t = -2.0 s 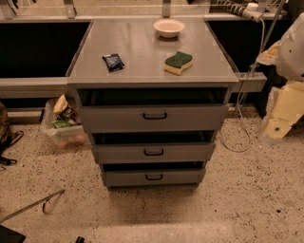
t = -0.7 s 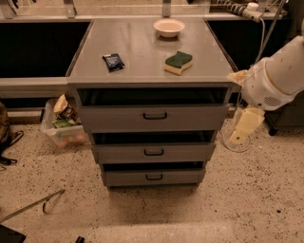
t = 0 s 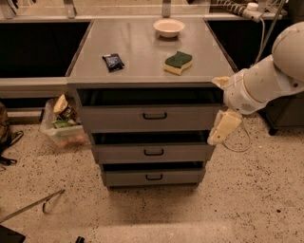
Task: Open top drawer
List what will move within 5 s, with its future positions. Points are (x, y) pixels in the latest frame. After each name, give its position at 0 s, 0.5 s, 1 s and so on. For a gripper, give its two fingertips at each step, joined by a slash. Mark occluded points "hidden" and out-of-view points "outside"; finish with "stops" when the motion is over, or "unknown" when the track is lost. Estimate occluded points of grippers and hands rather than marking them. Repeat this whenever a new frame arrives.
robot gripper: (212, 81)/(209, 144) (192, 85)/(192, 145) (173, 92)/(177, 147) (171, 96)/(172, 147) (169, 98)/(171, 147) (166, 99)/(170, 147) (163, 101)/(169, 147) (162, 108)/(179, 153) (162, 108)/(181, 153) (161, 106)/(180, 151) (161, 103)/(178, 147)

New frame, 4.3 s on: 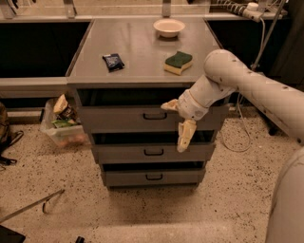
grey top drawer with black handle: (153, 107) (153, 107) (153, 107) (153, 107) (153, 108) (154, 110) (154, 112) (154, 112) (154, 112) (154, 115) (154, 116)
robot gripper: (161, 107)/(180, 152) (161, 104)/(179, 148) (160, 102)/(178, 144) (160, 100)/(177, 142) (160, 102)/(177, 144) (161, 106)/(179, 148) (164, 109)/(181, 154) (163, 109)/(180, 153) (163, 110)/(180, 155) (163, 114)/(181, 158) (161, 116)/(182, 159)

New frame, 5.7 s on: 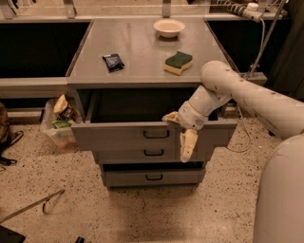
grey top drawer with black handle: (155, 118) (155, 118) (155, 122) (155, 127) (155, 127) (156, 128) (156, 134) (156, 134) (156, 135) (156, 140) (157, 140)
robot gripper: (162, 119)/(184, 162) (162, 119)/(183, 162) (159, 126)/(182, 170) (157, 132)/(182, 177) (156, 133)/(181, 178) (156, 135)/(182, 181) (159, 142)/(183, 192) (157, 143)/(182, 193) (157, 147)/(182, 202) (158, 156)/(183, 211) (161, 159)/(188, 220)

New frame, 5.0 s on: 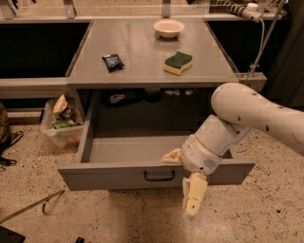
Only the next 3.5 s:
grey top drawer with black handle: (157, 140) (157, 140) (157, 140) (157, 141) (157, 144) (158, 150) (158, 150) (158, 155)
robot gripper: (161, 159)/(188, 220) (160, 154)/(184, 212) (157, 154)/(180, 207) (154, 159)/(178, 208) (154, 163)/(180, 212) (157, 173)/(183, 229) (156, 174)/(181, 233) (157, 182)/(183, 240)

